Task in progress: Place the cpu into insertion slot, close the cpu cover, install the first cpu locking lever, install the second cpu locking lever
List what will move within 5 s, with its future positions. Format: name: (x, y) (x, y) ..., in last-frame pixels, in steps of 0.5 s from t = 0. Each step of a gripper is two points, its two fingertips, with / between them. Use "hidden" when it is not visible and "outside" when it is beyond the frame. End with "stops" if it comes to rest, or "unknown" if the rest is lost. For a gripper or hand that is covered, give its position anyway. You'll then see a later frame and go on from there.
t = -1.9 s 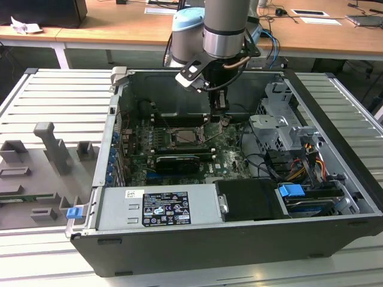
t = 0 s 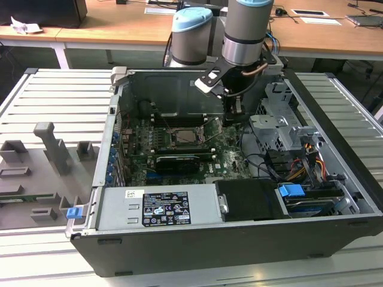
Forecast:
metal cpu cover: (209, 130) (207, 128) (206, 127) (205, 127) (204, 127) (203, 127) (202, 126) (199, 128) (193, 132) (187, 137) (187, 137)
gripper: (227, 127)/(227, 127) (222, 128)/(222, 127) (218, 128)/(218, 127) (217, 128)/(217, 127) (216, 128)/(216, 127) (215, 128)/(215, 128) (213, 128)/(213, 128) (211, 128)/(211, 128) (207, 128)/(207, 128) (203, 128)/(203, 128) (203, 128)/(203, 128)

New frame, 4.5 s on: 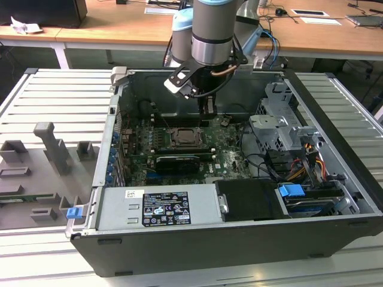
gripper: (203, 128)/(203, 128) (203, 128)/(203, 128) (202, 129)/(202, 128) (201, 129)/(201, 129) (199, 131)/(199, 131) (192, 132)/(192, 131) (187, 132)/(187, 132) (186, 132)/(186, 132) (186, 132)/(186, 132) (186, 131)/(186, 130) (187, 127)/(187, 127)

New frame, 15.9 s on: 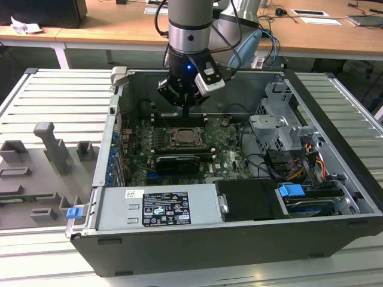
gripper: (185, 120)/(185, 120) (185, 119)/(185, 119) (185, 119)/(185, 119) (185, 120)/(184, 120) (185, 120)/(184, 120) (184, 120)/(183, 120) (180, 120)/(179, 120) (177, 120)/(177, 120) (175, 120)/(175, 120) (173, 120)/(172, 120) (168, 120)/(168, 120)

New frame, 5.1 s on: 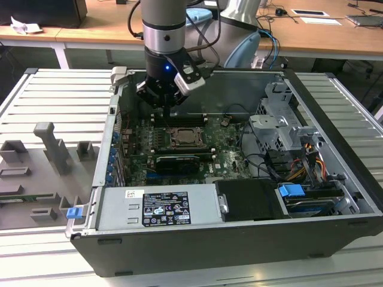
gripper: (166, 120)/(166, 120) (158, 121)/(158, 121) (155, 122)/(154, 122) (153, 121)/(153, 121) (153, 119)/(153, 119) (153, 118)/(152, 118) (155, 117)/(154, 117) (156, 117)/(156, 117) (158, 117)/(157, 117) (159, 117)/(159, 117) (161, 117)/(161, 117)

